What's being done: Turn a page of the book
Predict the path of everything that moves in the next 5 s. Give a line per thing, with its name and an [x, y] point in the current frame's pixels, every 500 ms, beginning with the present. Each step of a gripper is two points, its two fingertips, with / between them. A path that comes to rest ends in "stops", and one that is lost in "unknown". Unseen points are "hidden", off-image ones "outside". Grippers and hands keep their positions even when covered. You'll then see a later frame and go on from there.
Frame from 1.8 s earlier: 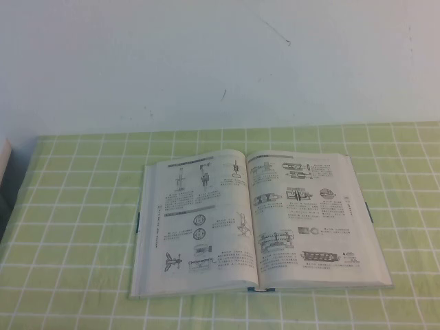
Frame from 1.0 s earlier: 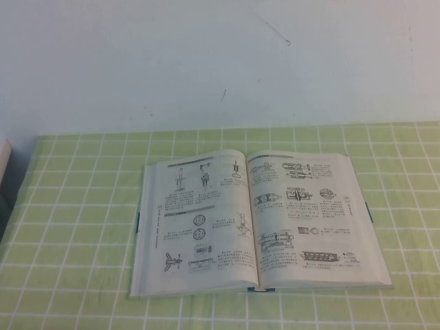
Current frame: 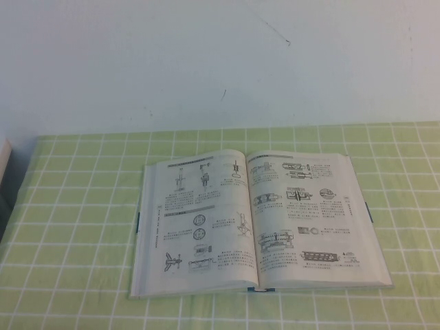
robot's left gripper: outside outside outside outside [90, 166]/[90, 166] [196, 185]/[196, 185] [245, 192]/[245, 192] [254, 199]/[254, 199] [245, 209]/[245, 209] stops
robot's right gripper: outside outside outside outside outside outside [414, 172]/[415, 172] [385, 178]/[395, 174] [353, 191]/[375, 188] [332, 197]/[349, 196] [338, 194]/[356, 193]

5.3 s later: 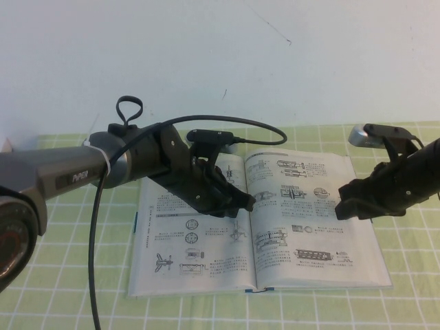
printed book page: [307, 214] [305, 213] [303, 212] [299, 210] [295, 207] [293, 206] [289, 202] [282, 198] [277, 197] [273, 196] [272, 193]
robot's left gripper: [243, 211]/[244, 211] [243, 210]/[243, 210] [243, 210]/[243, 210] [243, 210]/[243, 210] [243, 210]/[243, 210] [243, 210]/[243, 210] [243, 210]/[243, 210] [242, 211]/[242, 211] [239, 208]/[239, 208] [209, 198]/[209, 198] [278, 189]/[278, 189]
robot's right gripper: [338, 194]/[356, 194] [334, 203]/[352, 204] [330, 202]/[348, 203] [326, 199]/[343, 202] [322, 197]/[339, 201] [320, 194]/[336, 198] [315, 188]/[331, 193] [311, 183]/[325, 188] [304, 178]/[318, 182] [294, 177]/[307, 183] [292, 175]/[304, 180]

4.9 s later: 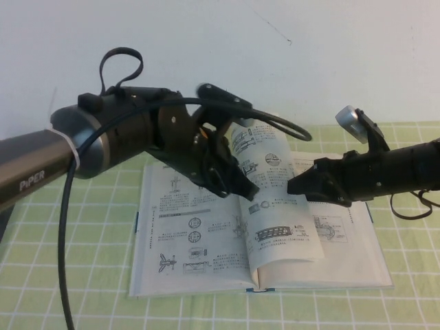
printed book page: [272, 193] [272, 193] [274, 196] [273, 197] [271, 194] [269, 193] [268, 192] [280, 191] [287, 190] stops
robot's left gripper: [248, 177]/[248, 177] [342, 235]/[342, 235] [343, 241]/[343, 241] [336, 253]/[336, 253] [343, 277]/[343, 277] [341, 269]/[341, 269] [329, 267]/[329, 267] stops
robot's right gripper: [293, 175]/[305, 180] [290, 177]/[301, 181] [291, 182]/[303, 185] [294, 186]/[306, 188] [290, 182]/[301, 185] [288, 183]/[299, 186] [288, 183]/[299, 185] [297, 178]/[310, 181] [321, 172]/[332, 176] [338, 167]/[343, 168] [327, 171]/[327, 171]

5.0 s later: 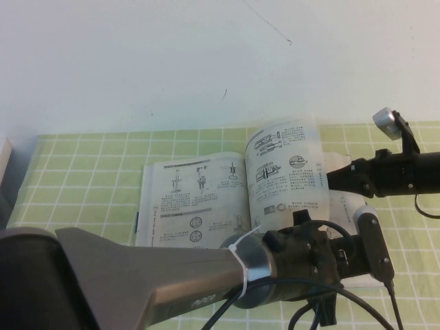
printed book page: [289, 190] [289, 190] [228, 201] [205, 215] [200, 221] stops
robot's left gripper: [328, 267]/[328, 268] [329, 267]/[329, 267] [289, 236]/[289, 236] [217, 232]/[217, 232] [207, 125]/[207, 125] [156, 174]/[156, 174] [67, 268]/[67, 268] [55, 287]/[55, 287] stops
robot's right gripper: [327, 171]/[327, 171] [330, 184]/[330, 184] [332, 187]/[332, 187] [332, 186]/[332, 186] [367, 119]/[367, 119] outside outside outside outside outside outside

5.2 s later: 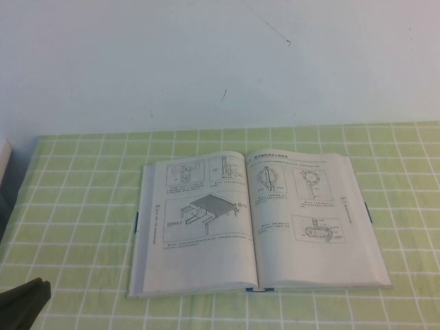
robot's left gripper: [54, 287]/[54, 287] [54, 287]/[54, 287] [56, 290]/[56, 290] [21, 309]/[21, 309] outside outside outside outside stops

